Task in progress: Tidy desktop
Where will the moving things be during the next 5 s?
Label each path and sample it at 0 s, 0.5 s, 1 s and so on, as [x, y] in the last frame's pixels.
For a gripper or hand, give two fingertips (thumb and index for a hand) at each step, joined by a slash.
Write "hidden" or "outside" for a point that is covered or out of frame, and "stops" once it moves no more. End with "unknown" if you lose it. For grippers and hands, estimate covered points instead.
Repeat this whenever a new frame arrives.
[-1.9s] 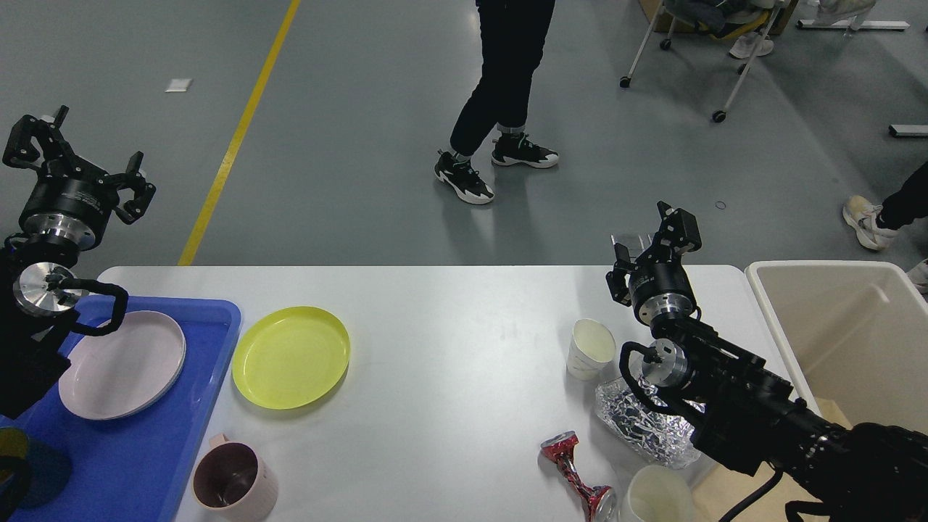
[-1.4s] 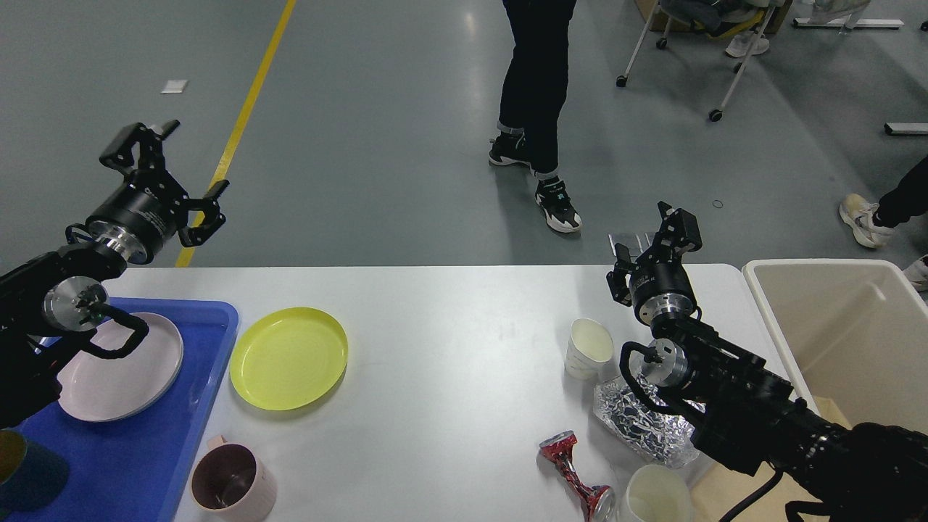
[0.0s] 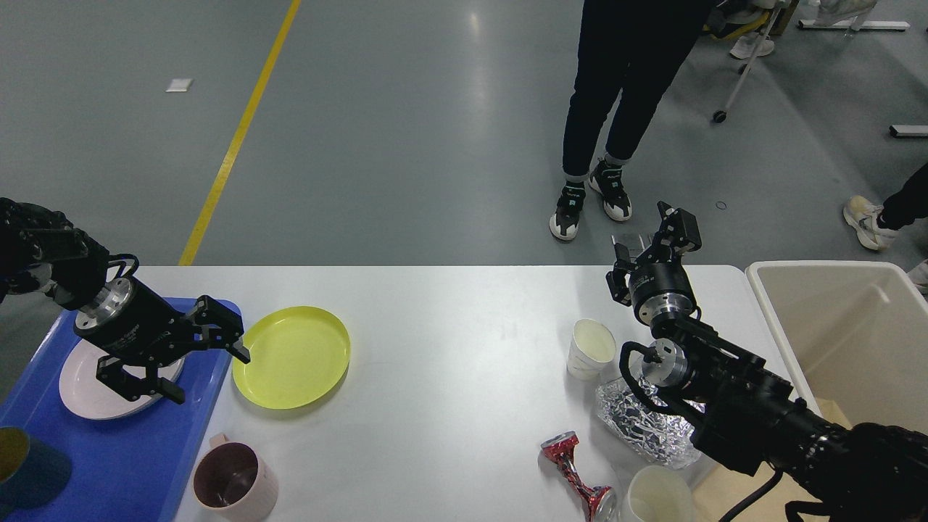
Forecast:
pink mug: [233, 480] [233, 480] [233, 480] [233, 480] [233, 480] [246, 478] [205, 449] [144, 411] [111, 416] [99, 449] [102, 462]
robot's left gripper: [246, 358]/[186, 393] [182, 434]/[102, 450] [212, 468]/[135, 483] [213, 485]/[142, 497] [220, 490]/[187, 496] [224, 490]/[224, 490] [232, 436]/[232, 436] [145, 400]/[145, 400] [43, 458]/[43, 458] [62, 475]/[62, 475] [91, 475]/[58, 490]

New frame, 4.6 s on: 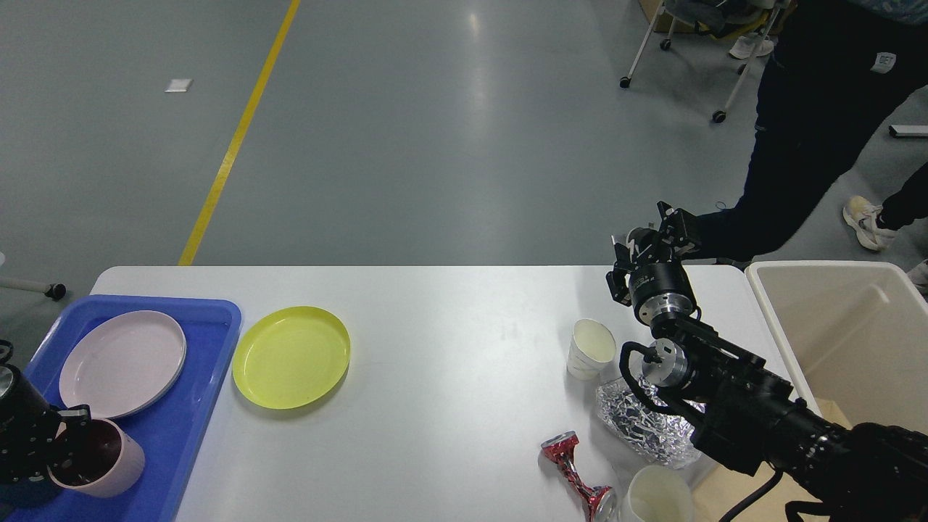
robot's left gripper: [66, 475]/[63, 477] [103, 468]/[55, 490] [87, 425]/[9, 454] [146, 332]/[72, 350] [249, 295]/[180, 291] [323, 317]/[265, 307] [371, 362]/[317, 356] [367, 388]/[314, 382] [356, 380]/[313, 373] [353, 378]/[325, 373] [343, 379]/[336, 378]

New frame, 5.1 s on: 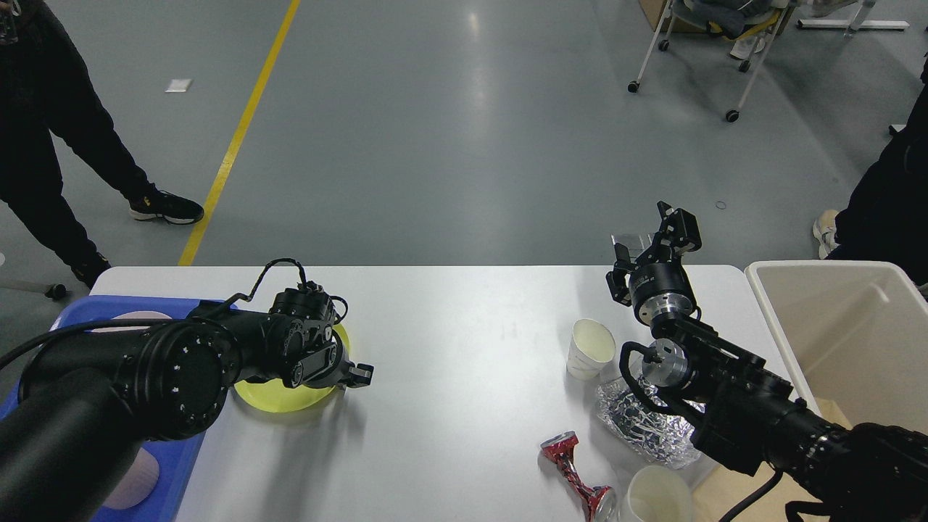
yellow plate: [291, 361] [283, 330] [274, 299] [235, 311] [129, 347] [108, 359] [113, 364] stops
robot's left gripper: [341, 378]/[338, 378] [345, 346]/[345, 346] [355, 282]/[355, 282] [292, 308]/[292, 308] [196, 333]/[196, 333] [172, 337]/[172, 337] [161, 336]/[161, 336] [175, 324]/[147, 323] [161, 285]/[105, 291] [29, 171]/outside [26, 95]/[4, 145]

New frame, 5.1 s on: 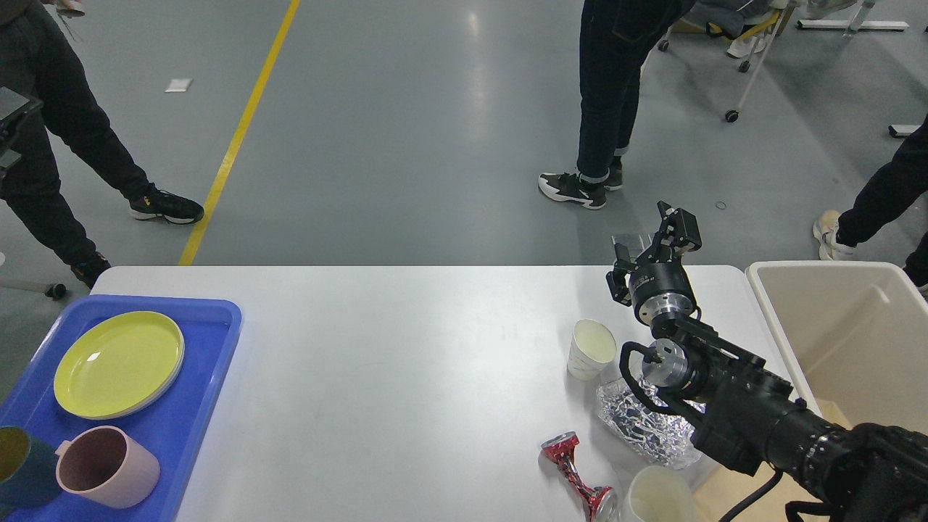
robot's left gripper: [24, 89]/[8, 142] outside [33, 103]/[84, 157] [84, 133]/[128, 184] [177, 154]/[214, 201] [157, 145]/[202, 187] [161, 145]/[209, 183] [167, 159]/[215, 195] [155, 154]/[206, 189] stops

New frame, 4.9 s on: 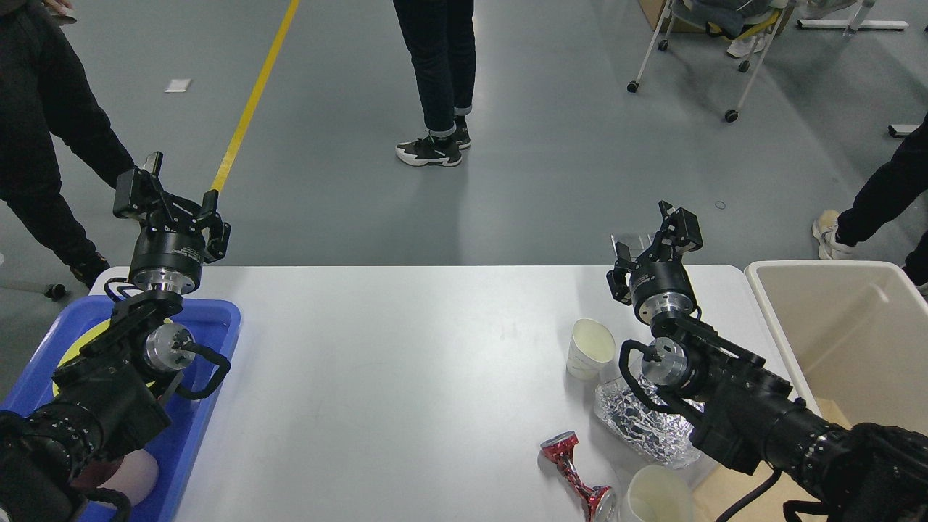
bystander's hand: [68, 6]/[74, 17] [70, 1]/[75, 9] outside outside outside outside outside outside outside outside [42, 32]/[36, 45]
robot's right gripper: [661, 201]/[622, 239] [737, 141]/[686, 178] [814, 134]/[753, 166] [855, 153]/[792, 185] [790, 185]/[747, 225] [699, 145]/[706, 191] [673, 216]/[720, 243] [637, 272]/[692, 293] [596, 307]/[650, 325] [581, 338]/[632, 350] [615, 356]/[615, 356]

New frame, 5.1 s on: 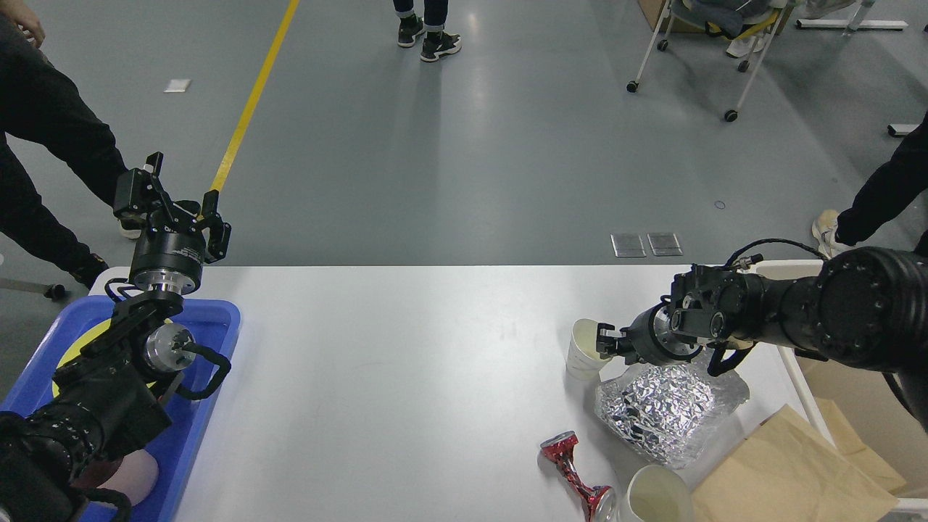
white paper cup: [590, 349] [599, 283] [662, 159] [795, 194] [881, 333] [837, 434] hidden hidden hidden hidden hidden
bystander's hand: [42, 32]/[36, 45] [55, 30]/[52, 41] [138, 40]/[128, 52] [232, 43]/[223, 59] outside outside outside outside outside outside outside
robot's right gripper: [615, 356]/[615, 356] [623, 286]/[623, 286] [698, 161]/[698, 161] [838, 208]/[838, 208] [898, 327]/outside [872, 343]/outside [833, 322]/[900, 365] [799, 300]/[870, 347] [828, 427]/[898, 479] [824, 470]/outside [818, 474]/outside

